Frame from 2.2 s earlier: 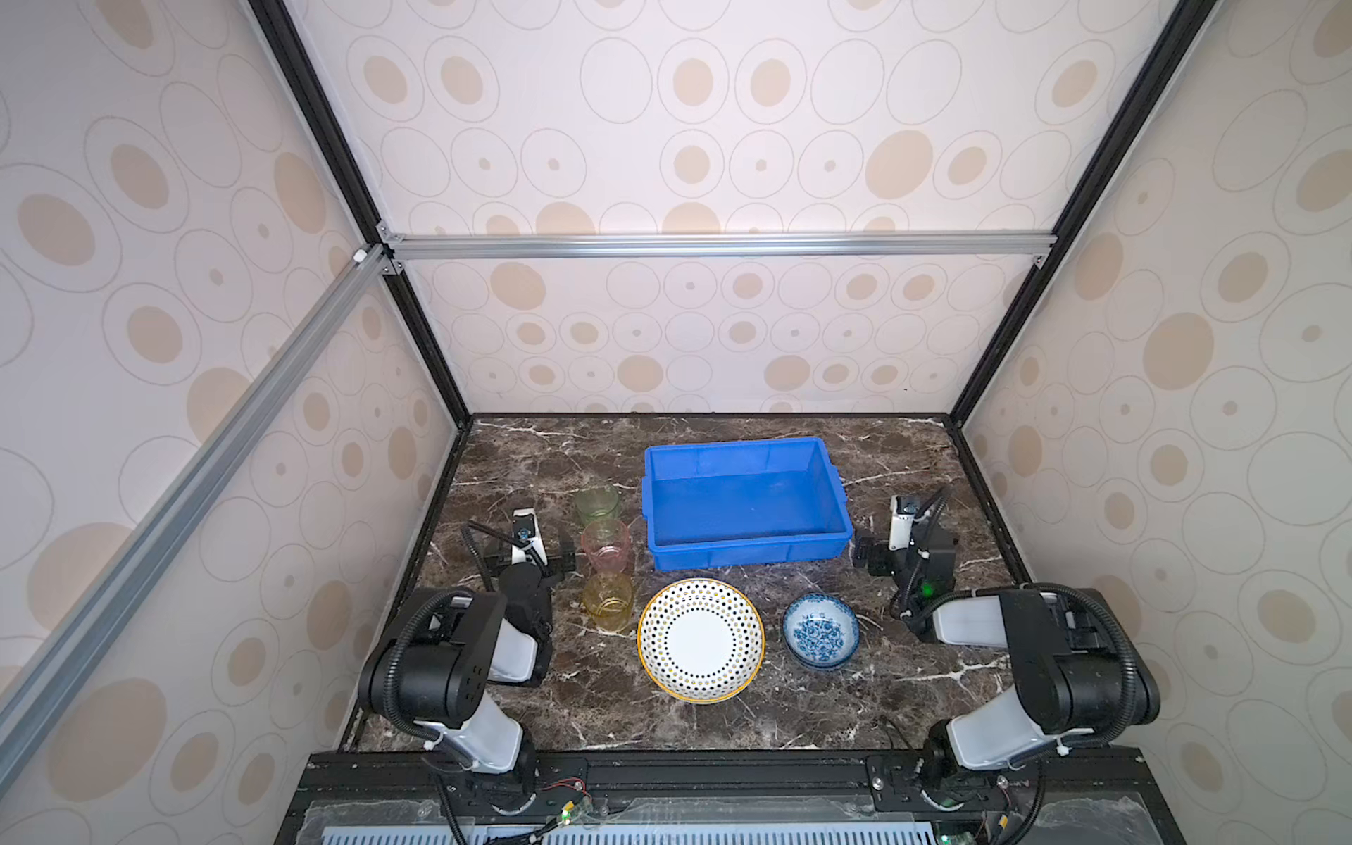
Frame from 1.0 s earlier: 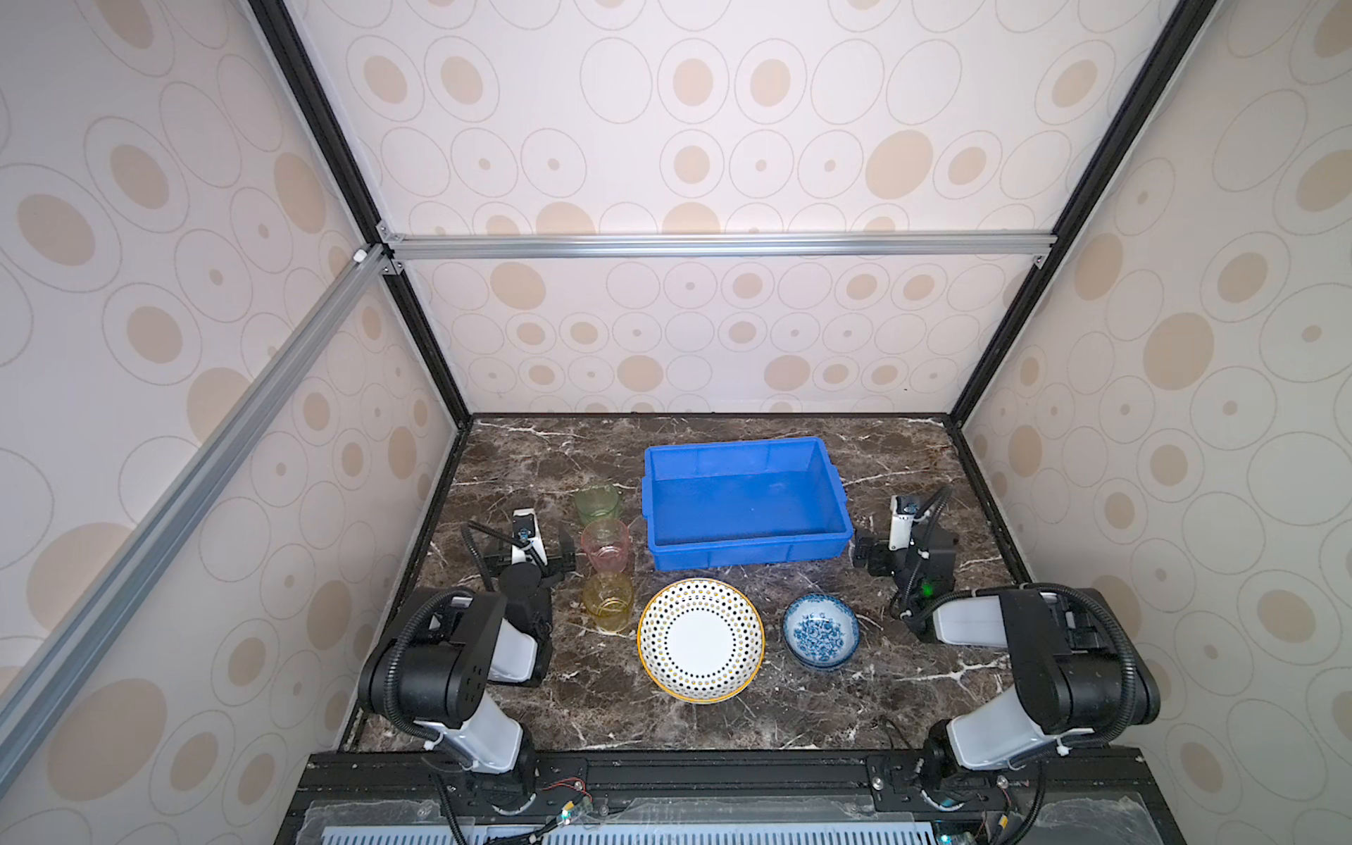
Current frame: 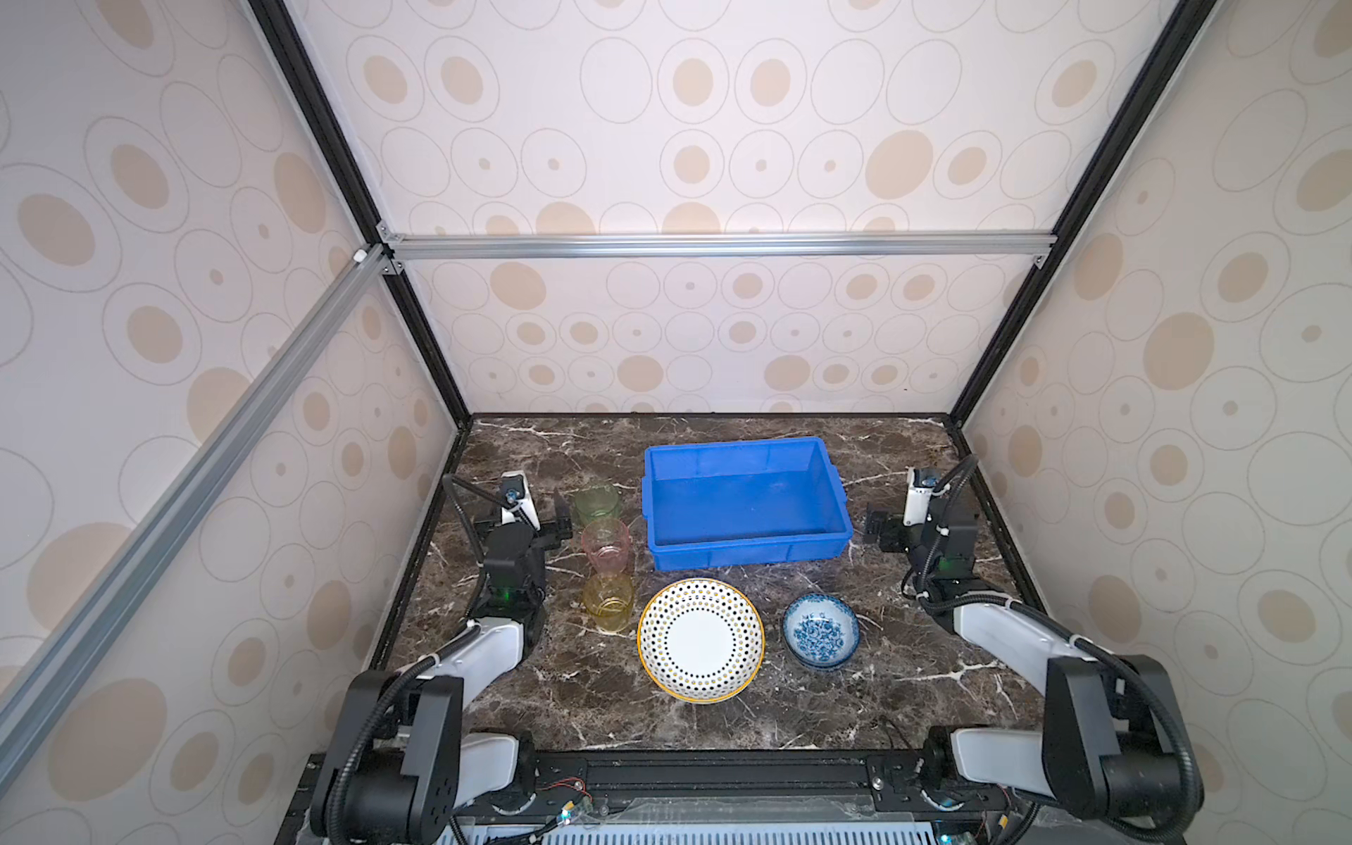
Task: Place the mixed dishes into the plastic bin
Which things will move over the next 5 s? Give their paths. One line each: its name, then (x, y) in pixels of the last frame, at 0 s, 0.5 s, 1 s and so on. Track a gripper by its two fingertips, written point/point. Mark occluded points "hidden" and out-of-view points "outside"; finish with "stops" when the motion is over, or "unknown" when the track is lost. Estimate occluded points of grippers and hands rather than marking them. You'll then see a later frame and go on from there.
robot's left gripper: (496, 498)/(552, 490) (500, 477)/(560, 470) (526, 519)/(586, 514) (560, 574)/(606, 571) (578, 608)/(614, 609) (605, 630)/(637, 634) (622, 634)/(650, 637) (631, 641)/(659, 645) stops
robot's right gripper: (868, 504)/(922, 505) (854, 493)/(910, 487) (812, 530)/(861, 517) (766, 573)/(807, 555) (747, 583)/(786, 568) (744, 585)/(780, 572) (743, 591)/(772, 582) (745, 600)/(764, 594) (745, 606)/(757, 602) (748, 613)/(754, 611) (748, 611)/(749, 611)

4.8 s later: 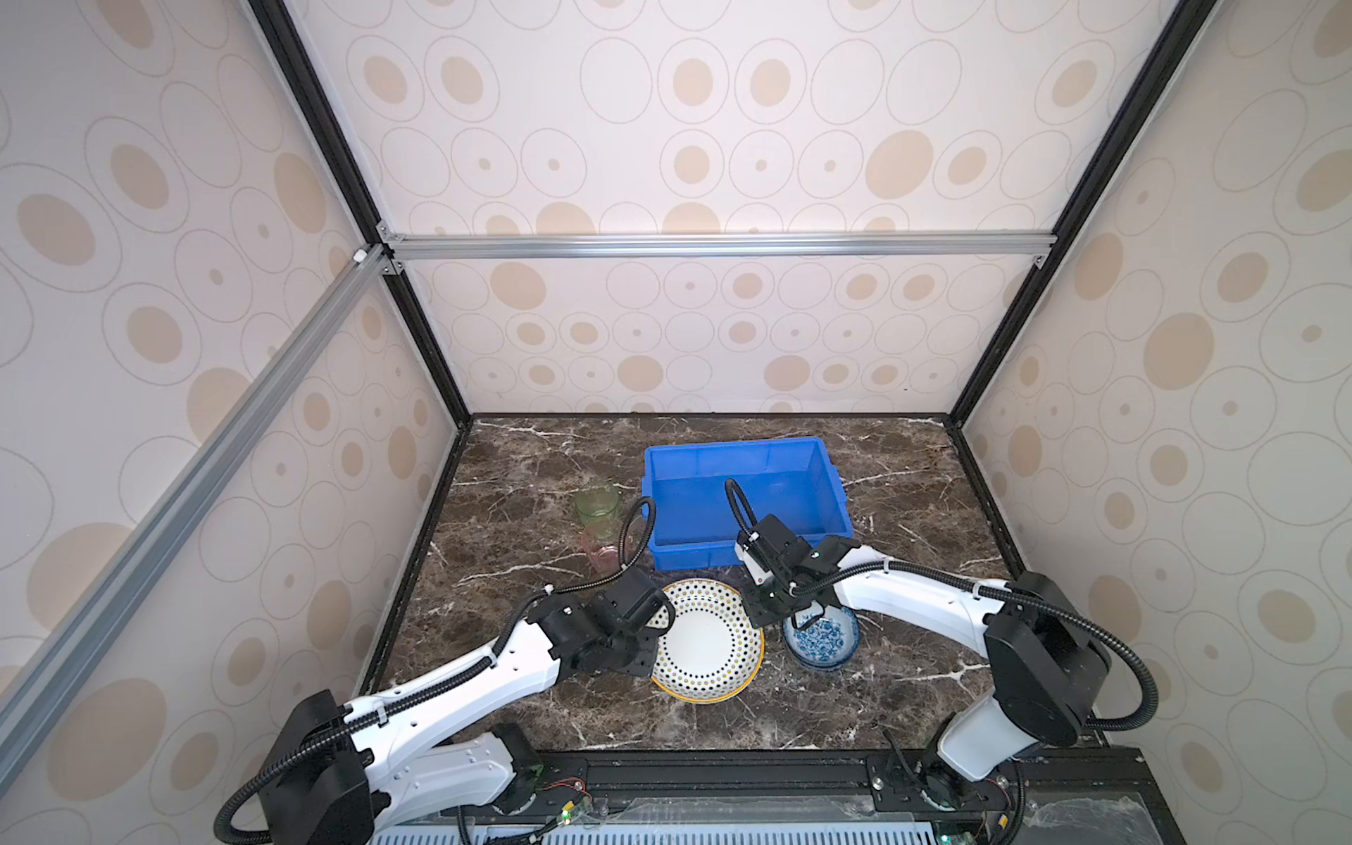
yellow-rimmed dotted plate: (701, 640) (699, 640) (699, 640) (699, 640) (699, 640) (699, 640) (696, 638) (691, 636) (689, 634) (699, 621) (710, 606)
robot's left gripper: (628, 649)/(654, 654) (628, 650)/(651, 652) (629, 653)/(649, 654) (632, 652)/(647, 653) (635, 649)/(642, 649) (635, 645)/(641, 645) (635, 637)/(640, 637) (637, 628)/(639, 628) (637, 626)/(639, 626) (642, 623)/(644, 624) (653, 602)/(655, 602)
robot's right gripper: (750, 612)/(753, 611) (746, 611)/(747, 611) (745, 611)/(746, 611) (742, 611)/(743, 611) (743, 612)/(743, 612) (744, 613)/(745, 613) (745, 619)/(747, 618) (747, 596)/(754, 593) (760, 578)/(770, 575) (785, 559)/(804, 552) (815, 546)/(836, 542)

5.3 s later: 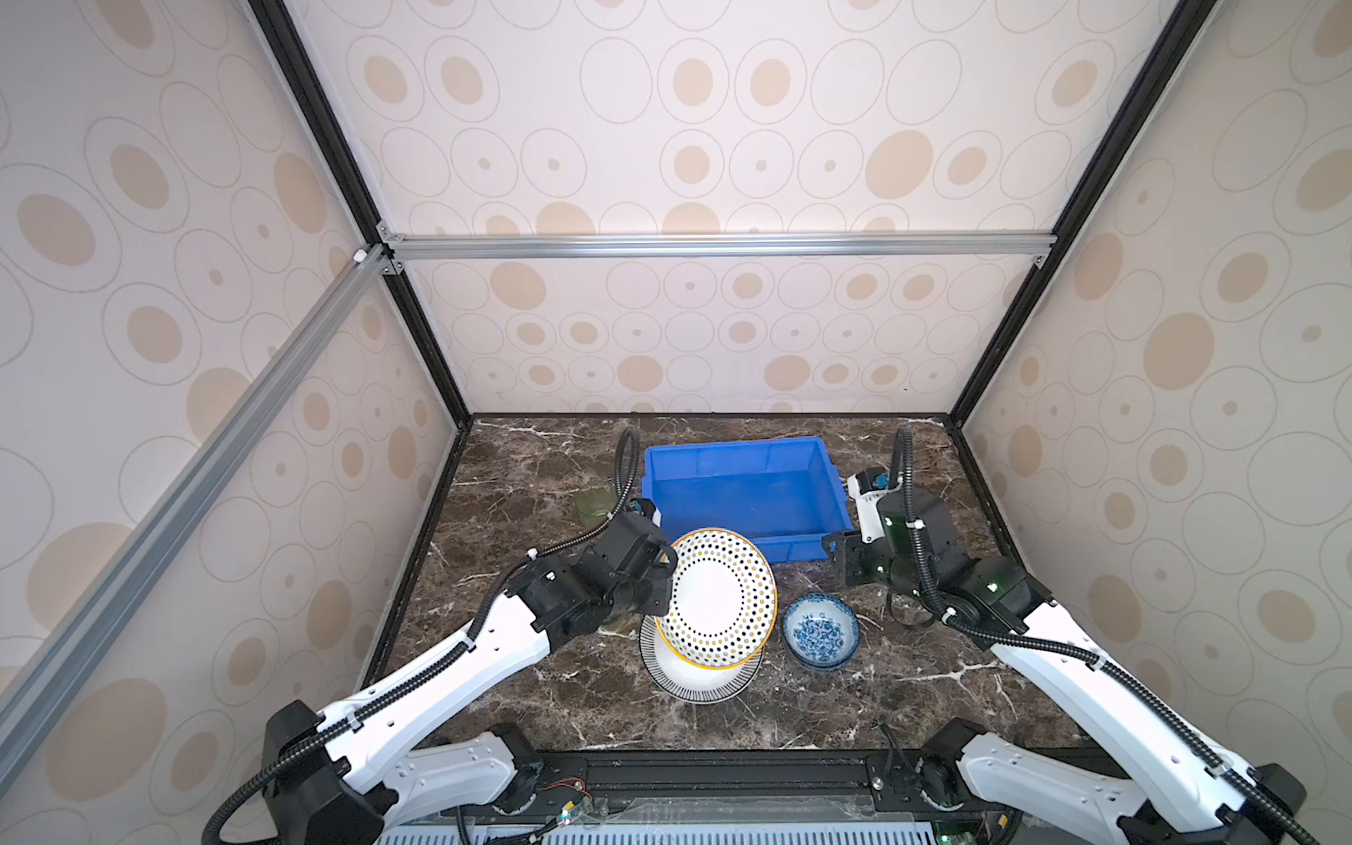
yellow-rimmed dotted plate: (716, 598) (722, 548) (736, 504) (744, 483) (746, 483) (750, 488) (752, 497) stops
robot's left gripper: (659, 577)/(661, 577) (670, 520)/(671, 520) (685, 485)/(686, 485) (695, 464)/(696, 464) (700, 466)/(701, 466) (704, 476)/(705, 476) (706, 491)/(707, 491) (713, 490)/(714, 490) (712, 493)/(713, 493) (710, 499)/(713, 498) (707, 504)/(713, 503)
robot's right gripper: (824, 540)/(847, 537) (837, 532)/(863, 531) (847, 525)/(873, 526) (856, 508)/(883, 511) (850, 506)/(877, 509) (846, 508)/(872, 511) (844, 508)/(870, 511) stops

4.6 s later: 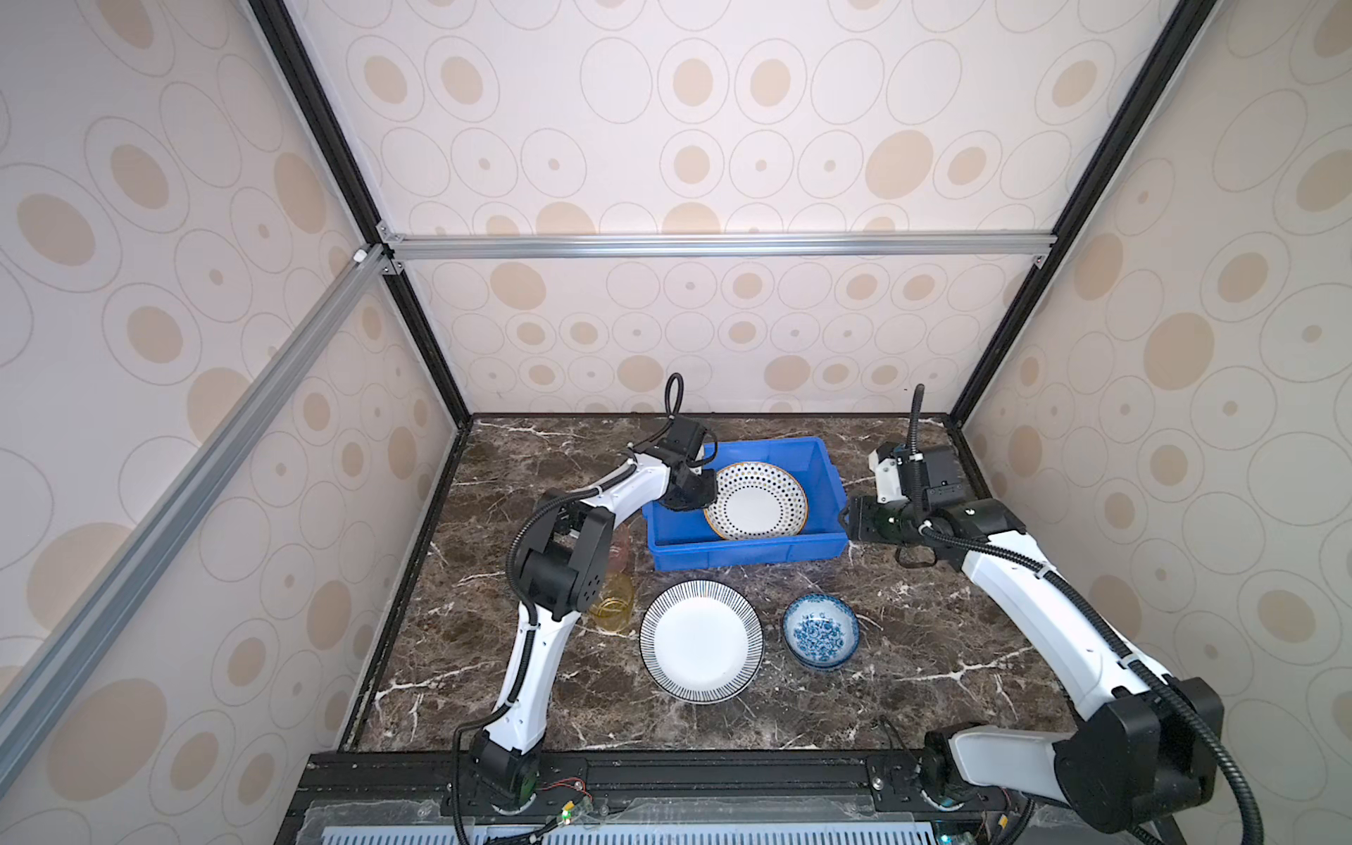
robot's left gripper: (708, 502)/(712, 502) (706, 504)/(713, 503) (704, 494)/(714, 494) (696, 475)/(711, 476) (683, 473)/(700, 474) (669, 500)/(686, 502) (651, 548)/(668, 551) (646, 585)/(660, 586) (645, 602)/(658, 603) (642, 618)/(655, 620) (643, 624)/(656, 626)
robot's right gripper: (839, 517)/(866, 520) (839, 517)/(867, 520) (840, 517)/(868, 520) (840, 517)/(869, 520) (829, 522)/(857, 526) (798, 539)/(824, 540) (777, 558)/(802, 554) (761, 574)/(783, 569) (754, 588)/(773, 584) (748, 597)/(765, 593) (748, 610)/(760, 607)

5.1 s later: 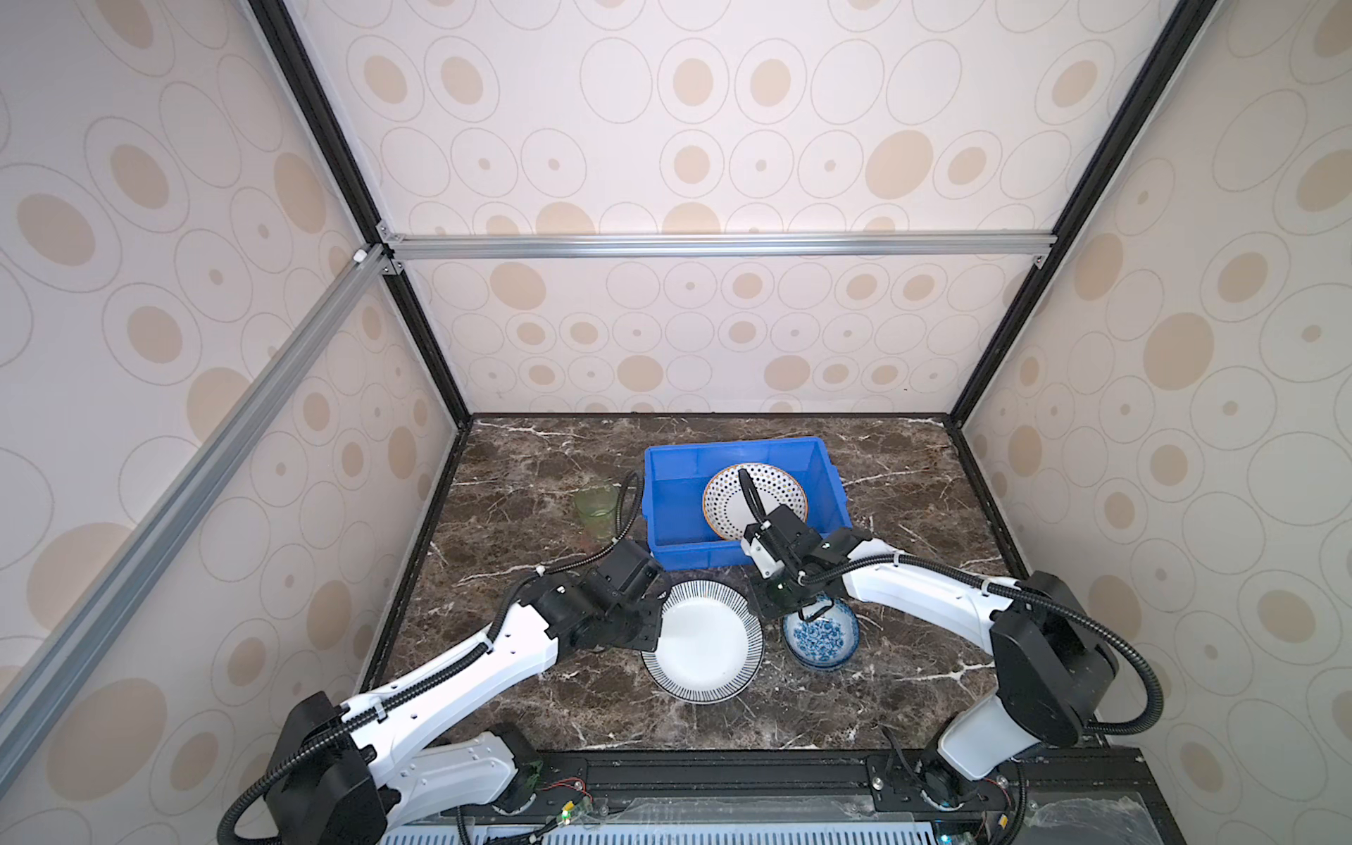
robot's left gripper: (643, 628)/(655, 629) (642, 632)/(654, 634) (638, 640)/(652, 642) (634, 646)/(649, 648) (629, 651)/(645, 652) (627, 653)/(643, 654) (631, 646)/(646, 646) (632, 649)/(646, 649) (635, 654)/(647, 653) (639, 648)/(645, 647) (642, 640)/(646, 640)

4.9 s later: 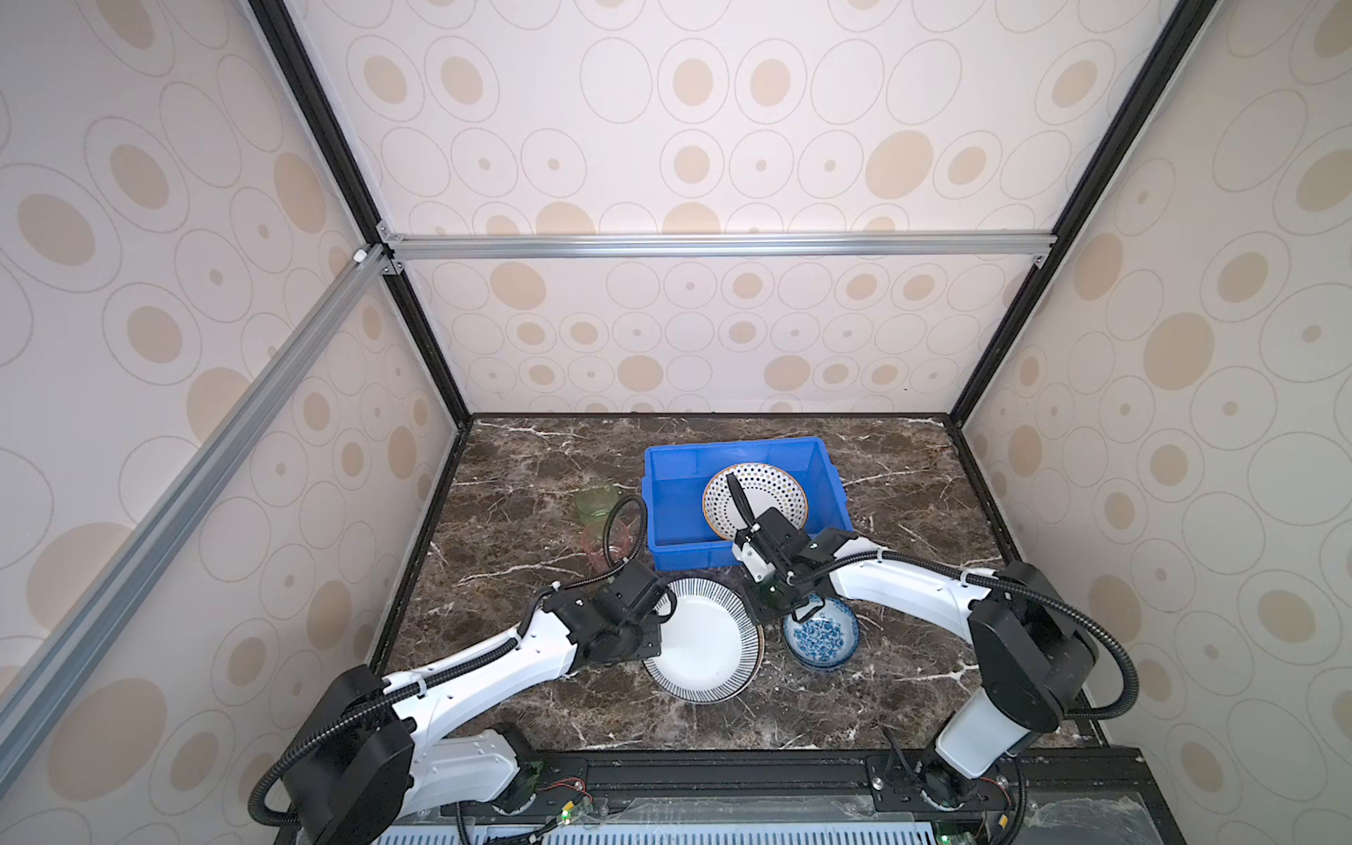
white plate with striped rim: (699, 640) (694, 638) (690, 641) (690, 637) (707, 612) (723, 586) (733, 555) (740, 523) (748, 490) stops
robot's left gripper: (641, 641)/(646, 641) (641, 634)/(644, 634) (635, 630)/(638, 630) (635, 621)/(638, 621) (652, 596)/(655, 597) (674, 559)/(677, 560) (683, 524)/(686, 524) (687, 491)/(689, 491) (701, 470)/(703, 470) stops
robot's right gripper: (746, 614)/(750, 613) (749, 607)/(755, 605) (759, 595)/(765, 593) (770, 584)/(776, 581) (786, 572)/(794, 570) (795, 568)/(820, 559) (809, 553)/(842, 544) (832, 535)/(868, 532) stops

